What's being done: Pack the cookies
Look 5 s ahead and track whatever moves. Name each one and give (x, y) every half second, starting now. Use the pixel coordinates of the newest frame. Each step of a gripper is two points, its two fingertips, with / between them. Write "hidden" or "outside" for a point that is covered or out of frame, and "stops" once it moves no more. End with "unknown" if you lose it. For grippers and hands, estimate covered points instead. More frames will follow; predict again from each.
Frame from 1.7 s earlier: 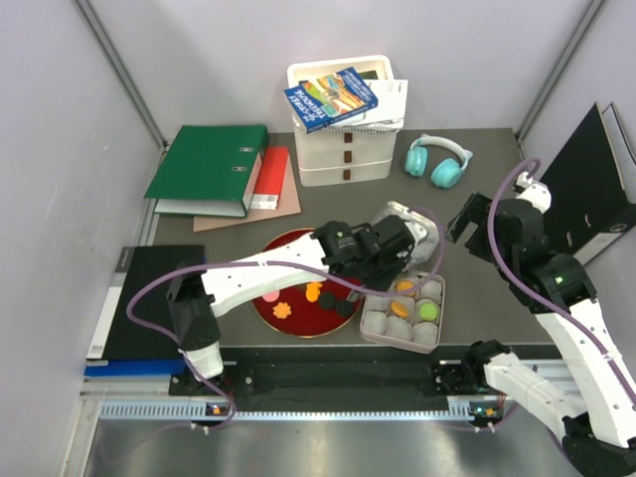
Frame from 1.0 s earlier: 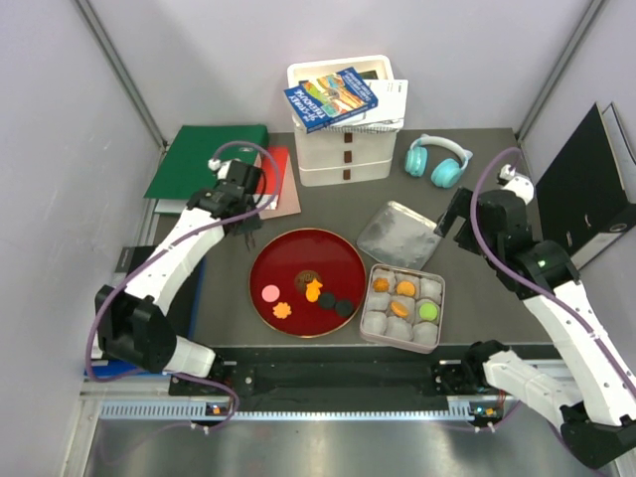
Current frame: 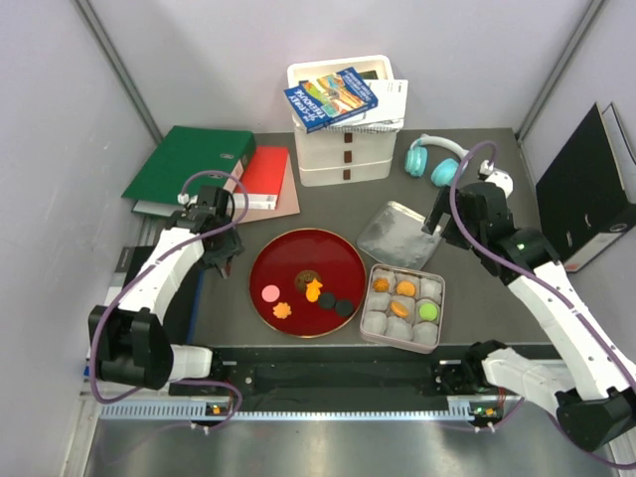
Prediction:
pink tin lid with bunny picture: (399, 236) (399, 236) (399, 236) (399, 236) (399, 236) (399, 236) (414, 208) (403, 218) (377, 232) (360, 232) (364, 235)
dark metal tongs: (225, 266) (228, 281) stops
robot's left gripper: (213, 265)/(235, 255) (214, 279)/(237, 268) (236, 261)/(268, 249) (256, 258)/(286, 245) (256, 258)/(287, 246) (257, 259)/(287, 246) (259, 256)/(288, 241) (284, 234)/(310, 218) (321, 219)/(340, 208) (331, 220)/(342, 214) (340, 214)/(340, 213)
robot's right gripper: (428, 220)/(465, 233) (425, 220)/(462, 232) (425, 236)/(460, 248) (430, 249)/(449, 257) (431, 247)/(439, 251) (438, 248)/(438, 248) (455, 208)/(455, 208) (439, 217)/(440, 217) (418, 227)/(418, 227) (405, 223)/(405, 223) (406, 228)/(410, 230)

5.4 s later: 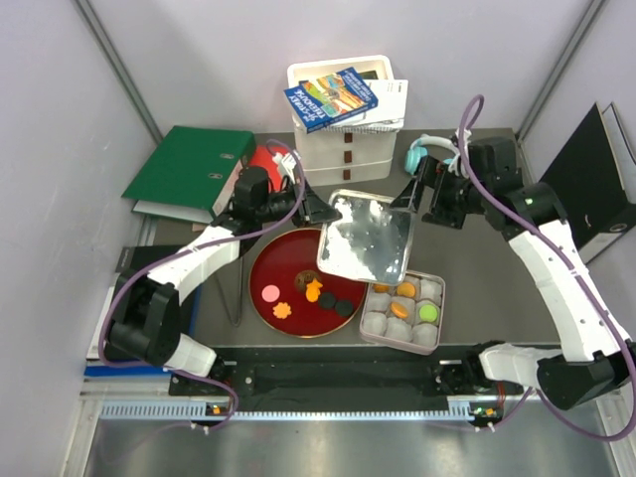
pink tin lid with bunny picture: (367, 237) (356, 225) (337, 220) (347, 217) (354, 217) (356, 219) (381, 211) (409, 201) (424, 211) (411, 247) (403, 254)
robot's left gripper: (341, 215)/(341, 215) (339, 204)/(341, 204) (339, 210)/(340, 211) (362, 225)/(363, 226) (374, 232)/(374, 232) (373, 233)/(373, 234) (344, 217)/(349, 233) (306, 221)/(324, 237) (279, 207)/(313, 218) (315, 215)/(338, 214) (339, 236)/(344, 219)
robot's right gripper: (392, 206)/(422, 217) (408, 198)/(439, 214) (403, 192)/(429, 211) (386, 185)/(407, 204) (374, 199)/(389, 211) (378, 203)/(379, 204) (407, 188)/(408, 189) (435, 177)/(436, 178) (454, 185)/(455, 187) (435, 232)/(436, 234) (426, 233)/(427, 234)

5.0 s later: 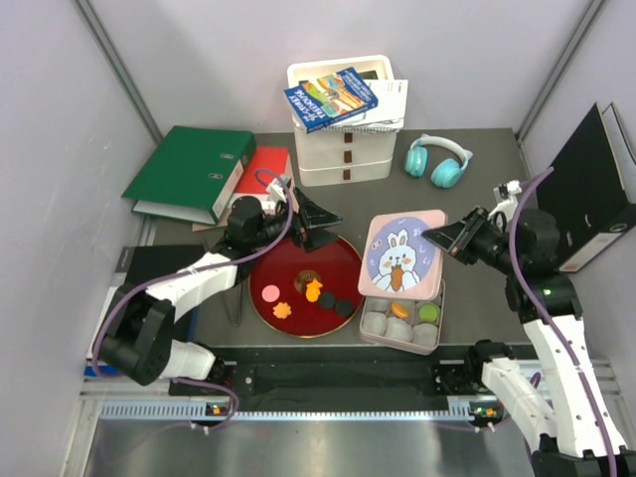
pink tin lid with bunny picture: (402, 254) (394, 257) (384, 252) (378, 254) (377, 259) (377, 259) (374, 267) (382, 288) (388, 291) (390, 299) (390, 300)
robot's left gripper: (339, 236)/(344, 219) (346, 243)/(350, 227) (357, 247)/(358, 232) (359, 242)/(358, 235) (358, 244)/(358, 242) (358, 244)/(358, 243) (356, 250)/(356, 249) (365, 269)/(365, 267) (373, 272)/(374, 271) (373, 287)/(376, 284) (363, 281)/(373, 278)
robot's right gripper: (426, 233)/(427, 234) (415, 237)/(416, 238) (408, 229)/(409, 230) (407, 233)/(408, 235) (406, 243)/(410, 248) (410, 232)/(420, 242) (425, 213)/(440, 226) (429, 209)/(443, 223) stops

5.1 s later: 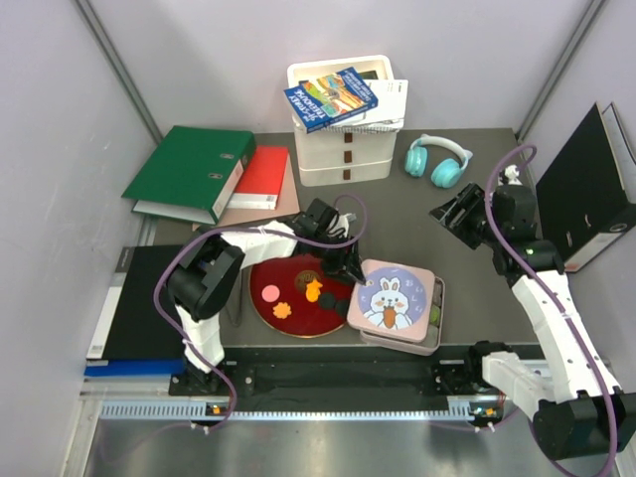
pink tin lid with bunny picture: (391, 300) (378, 294) (390, 304) (394, 307) (396, 307) (396, 307) (396, 307) (397, 308) (408, 311) (413, 312) (413, 312)
robot's left gripper: (352, 284)/(365, 283) (338, 288)/(351, 290) (355, 290)/(368, 293) (361, 284)/(374, 287) (363, 271)/(377, 274) (345, 268)/(351, 270) (340, 286)/(343, 286) (348, 297)/(350, 298) (365, 297)/(368, 298) stops
robot's right gripper: (432, 212)/(449, 225) (433, 213)/(451, 225) (437, 218)/(454, 229) (459, 252)/(463, 254) (461, 272)/(462, 272) (464, 279)/(465, 280) (467, 290)/(467, 290) (463, 297)/(464, 297) (458, 304)/(459, 304) (460, 289)/(460, 289) (437, 298)/(437, 298)

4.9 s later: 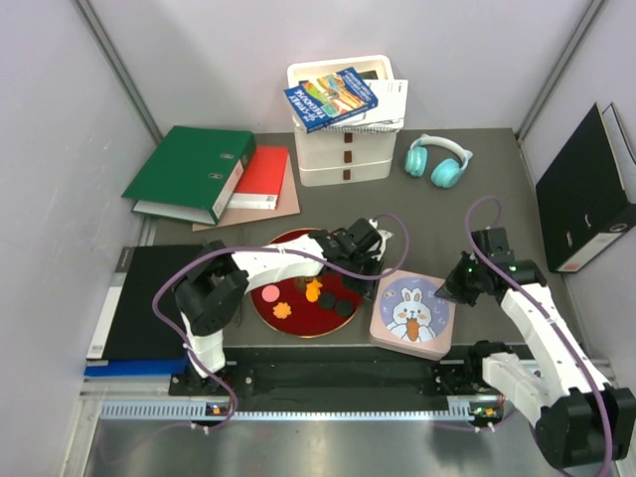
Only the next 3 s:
robot's left gripper: (369, 298)/(373, 299) (363, 291)/(372, 296) (378, 281)/(389, 288) (397, 327)/(404, 335) (399, 317)/(406, 328) (400, 291)/(411, 301) (332, 238)/(356, 243)
robot's right gripper: (437, 293)/(437, 293) (438, 302)/(438, 302) (437, 302)/(438, 302) (437, 302)/(437, 302) (446, 286)/(446, 286) (447, 258)/(452, 262) (435, 238)/(453, 249)

